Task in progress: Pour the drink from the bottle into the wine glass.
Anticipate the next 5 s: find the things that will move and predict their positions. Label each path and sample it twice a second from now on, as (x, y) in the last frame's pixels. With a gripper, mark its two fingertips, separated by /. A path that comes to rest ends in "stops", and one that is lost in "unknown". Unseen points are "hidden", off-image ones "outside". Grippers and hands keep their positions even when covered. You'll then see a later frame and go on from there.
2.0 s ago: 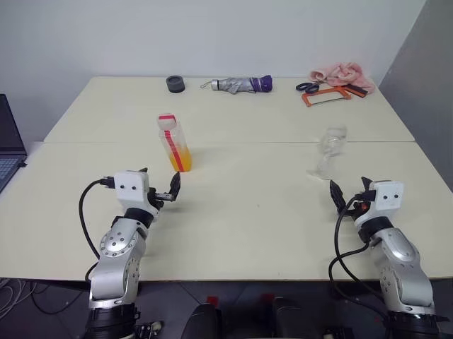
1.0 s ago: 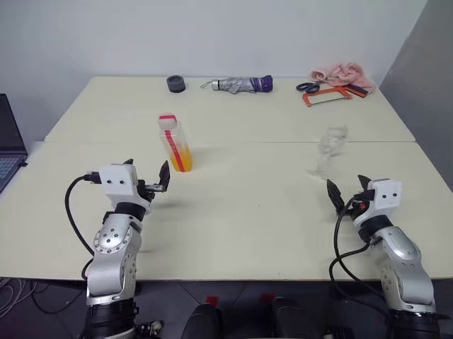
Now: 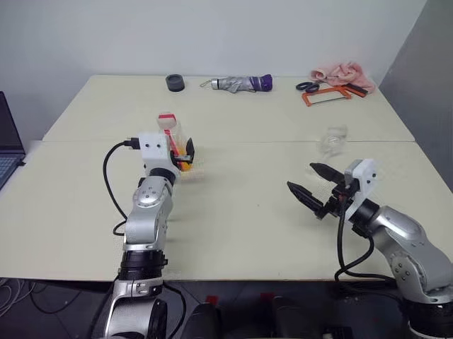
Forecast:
clear bottle of orange drink: (175, 145) (175, 145) (175, 145) (175, 145) (175, 145) (177, 144) (177, 144) (177, 144) (181, 145) (197, 148) (231, 160)
bottle cap with red stripe: (167, 121) (167, 121) hidden hidden hidden (171, 119) (171, 120) (171, 120) (174, 121) (192, 123) (228, 134)
left gripper: (157, 137)/(191, 138) (155, 131)/(189, 131) (160, 121)/(193, 121) (161, 123)/(193, 124) (160, 124)/(193, 125) (166, 127)/(185, 129) (164, 126)/(187, 127) (161, 125)/(191, 126) (168, 124)/(193, 124) (189, 125)/(210, 129) (231, 135)/(247, 145)
right gripper: (287, 182)/(310, 164) (279, 182)/(301, 162) (276, 179)/(297, 160) (275, 179)/(295, 157) (267, 176)/(286, 153) (267, 177)/(286, 154) (267, 177)/(286, 154) (267, 177)/(286, 154) (268, 177)/(288, 154) (275, 178)/(297, 155) (279, 176)/(302, 152)

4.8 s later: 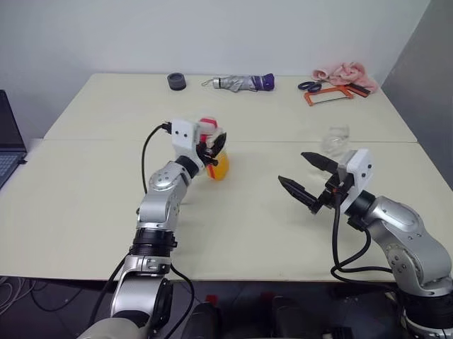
clear bottle of orange drink: (213, 152) (258, 172) (271, 177) (281, 182) (277, 185) (278, 185) (281, 184) (282, 184) (281, 183) (280, 180) (280, 177)
bottle cap with red stripe: (207, 126) (258, 146) (274, 154) (286, 160) (281, 163) (283, 162) (286, 161) (288, 161) (288, 160) (287, 156) (287, 153)
left gripper: (207, 126)/(226, 133) (268, 149)/(277, 163) (282, 159)/(289, 175) (293, 167)/(298, 184) (291, 168)/(296, 188) (292, 168)/(297, 188) (294, 168)/(298, 188) (297, 168)/(300, 188) (297, 168)/(301, 187) (296, 163)/(300, 182) (296, 159)/(301, 177)
right gripper: (277, 176)/(301, 153) (280, 176)/(304, 150) (275, 168)/(295, 148) (271, 160)/(285, 148) (268, 171)/(274, 150) (264, 162)/(286, 141) (264, 154)/(292, 138) (268, 160)/(281, 147) (268, 169)/(282, 147) (267, 164)/(294, 138) (266, 151)/(300, 134)

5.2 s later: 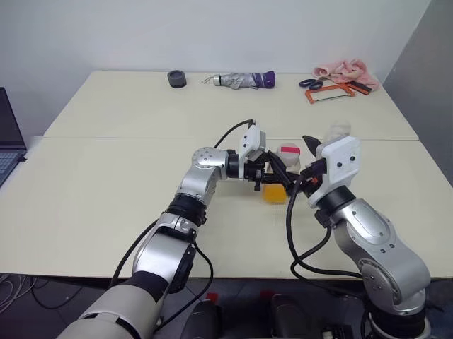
clear bottle of orange drink: (280, 177) (281, 176) (274, 177) (274, 177) (275, 177) (275, 176) (273, 175) stops
bottle cap with red stripe: (288, 153) (289, 153) (282, 153) (282, 153) (283, 153) (284, 152) (281, 152) stops
left gripper: (296, 159)/(302, 177) (296, 159)/(302, 177) (291, 160)/(294, 180) (291, 160)/(294, 179) (292, 160)/(294, 179) (292, 159)/(294, 178) (289, 158)/(292, 177) stops
right gripper: (268, 150)/(303, 136) (273, 147)/(292, 139) (266, 157)/(275, 141) (267, 165)/(287, 136) (266, 155)/(292, 129) (276, 159)/(303, 134) (274, 164)/(300, 137) (265, 155)/(292, 129) (264, 157)/(290, 133) (266, 157)/(290, 134) (266, 160)/(288, 137)

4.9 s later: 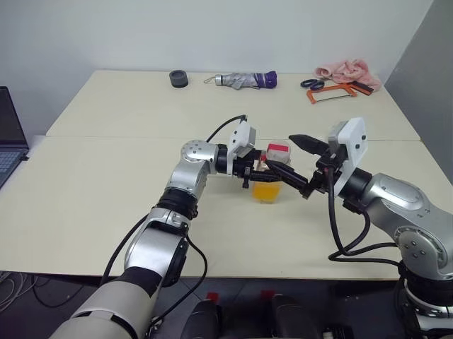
clear bottle of orange drink: (271, 175) (271, 175) (271, 175) (262, 166) (253, 158) (231, 143) (191, 137) (168, 135) (163, 138) stops
bottle cap with red stripe: (279, 151) (279, 151) (280, 151) (314, 175) (348, 199) (365, 215) (367, 215) (368, 215) (366, 215) (366, 215) hidden
left gripper: (287, 158)/(291, 177) (287, 158)/(291, 177) (287, 158)/(292, 177) (276, 149)/(282, 166) (264, 140)/(272, 155) (237, 126)/(248, 138) (187, 118)/(204, 125) (157, 114)/(178, 118) (151, 130)/(183, 134) (144, 142)/(178, 145) (149, 163)/(180, 170)
right gripper: (265, 161)/(289, 137) (267, 157)/(285, 139) (268, 154)/(282, 140) (298, 175)/(317, 162) (328, 195)/(352, 184) (334, 199)/(361, 185) (265, 178)/(289, 158) (223, 166)/(244, 142) (223, 166)/(243, 142) (228, 171)/(248, 147) (252, 172)/(271, 152)

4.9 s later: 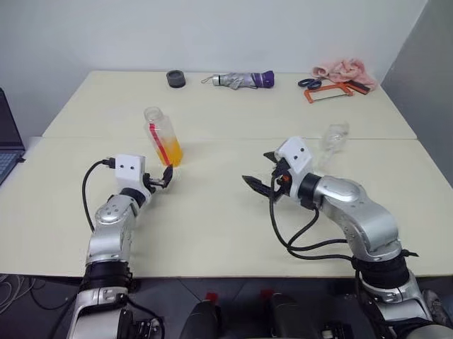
clear wine glass: (330, 150) (330, 150) (330, 150) (329, 150) (323, 146) (311, 135) (305, 129) (307, 137) (303, 143) (292, 145) (290, 141)
left gripper: (137, 161)/(171, 165) (197, 171)/(216, 190) (245, 178)/(251, 211) (244, 177)/(249, 210) (242, 178)/(248, 210) (235, 173)/(243, 202) (227, 172)/(234, 200) (224, 176)/(230, 204) (224, 173)/(231, 201) (224, 166)/(232, 194) (221, 163)/(231, 191)
right gripper: (242, 176)/(263, 154) (290, 159)/(302, 146) (325, 145)/(330, 139) (319, 146)/(324, 142) (319, 150)/(324, 145) (309, 145)/(314, 141) (303, 144)/(307, 141) (306, 156)/(310, 154) (302, 163)/(306, 161) (292, 165)/(297, 162) (288, 159)/(293, 157)

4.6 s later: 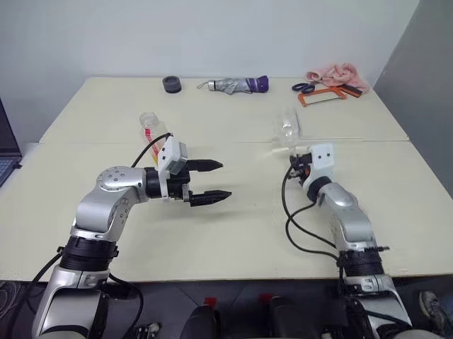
clear bottle of orange drink: (157, 143) (157, 143) (157, 143) (157, 143) (161, 141) (161, 141) (161, 141) (162, 140) (166, 139) stops
clear wine glass: (290, 138) (290, 142) (291, 145) (284, 148) (248, 141) (250, 145) (250, 145) (251, 145) (255, 145) stops
left gripper: (223, 165)/(232, 193) (220, 163)/(230, 190) (217, 161)/(228, 188) (209, 155)/(222, 179) (190, 153)/(210, 174) (191, 151)/(211, 173) (189, 151)/(209, 171) (169, 161)/(195, 175) (135, 165)/(166, 171) (143, 145)/(173, 152) (147, 137)/(175, 144)
right gripper: (290, 157)/(294, 155) (288, 159)/(293, 157) (285, 162)/(291, 160) (277, 163)/(284, 161) (243, 157)/(251, 155) (238, 161)/(252, 155) (242, 176)/(265, 164) (259, 204)/(280, 185) (252, 214)/(269, 186) (245, 202)/(262, 172) (241, 194)/(260, 164)

